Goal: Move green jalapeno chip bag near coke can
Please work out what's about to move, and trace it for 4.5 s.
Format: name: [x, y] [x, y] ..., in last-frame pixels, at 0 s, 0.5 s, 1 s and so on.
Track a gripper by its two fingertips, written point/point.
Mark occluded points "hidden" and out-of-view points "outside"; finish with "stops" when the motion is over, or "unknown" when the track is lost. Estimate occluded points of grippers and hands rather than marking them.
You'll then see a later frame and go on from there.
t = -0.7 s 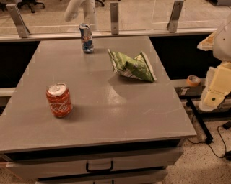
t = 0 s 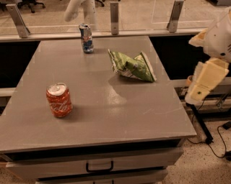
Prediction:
green jalapeno chip bag: [132, 67] [132, 67] [132, 67] [132, 67] [131, 66] [122, 70] [114, 74] [106, 80] [99, 86] [96, 91]
robot gripper: [190, 102]/[189, 42] [165, 93]/[169, 41] [141, 84]/[149, 40] [123, 77]/[132, 44] [119, 71]/[123, 53] [114, 68]/[115, 57] [109, 69]/[109, 60] [99, 75]/[100, 66] [90, 84]/[91, 74] [86, 92]/[86, 77]

